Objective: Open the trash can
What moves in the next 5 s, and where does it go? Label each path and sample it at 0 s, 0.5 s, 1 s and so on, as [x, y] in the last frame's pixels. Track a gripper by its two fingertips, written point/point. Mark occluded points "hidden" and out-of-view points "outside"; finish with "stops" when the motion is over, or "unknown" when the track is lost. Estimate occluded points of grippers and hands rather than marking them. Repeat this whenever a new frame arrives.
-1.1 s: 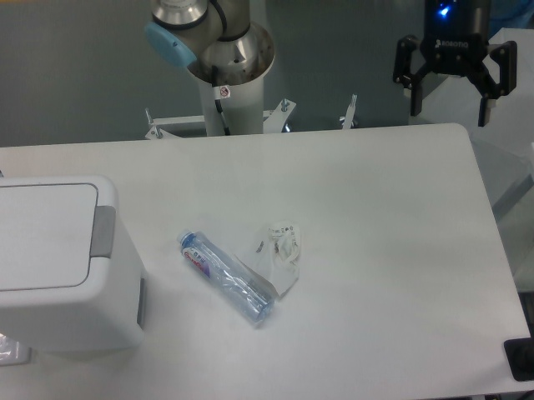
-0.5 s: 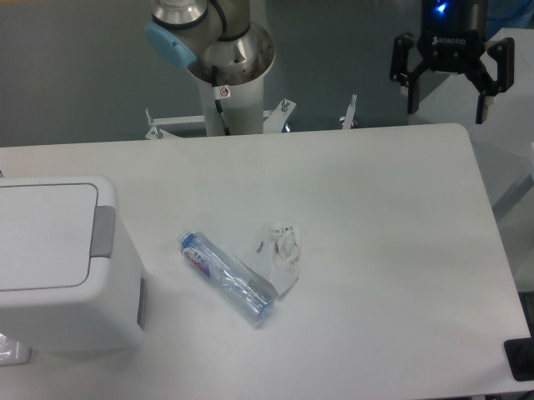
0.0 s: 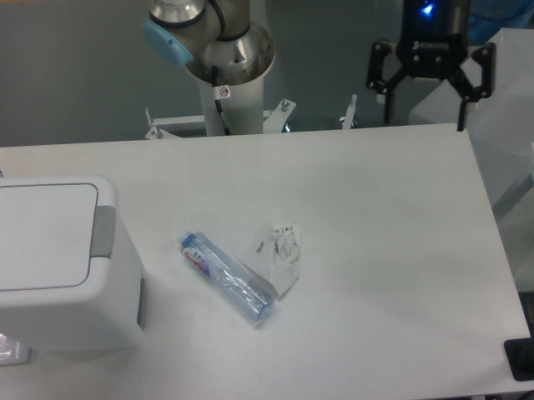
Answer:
gripper: [461, 128]/[392, 121] [416, 146]/[346, 138] [329, 179]/[258, 169] [242, 211]/[175, 194] [209, 241]/[140, 228] [194, 252]/[127, 240] [180, 257]/[113, 244] [173, 256]/[107, 243] [169, 256]/[104, 242] stops

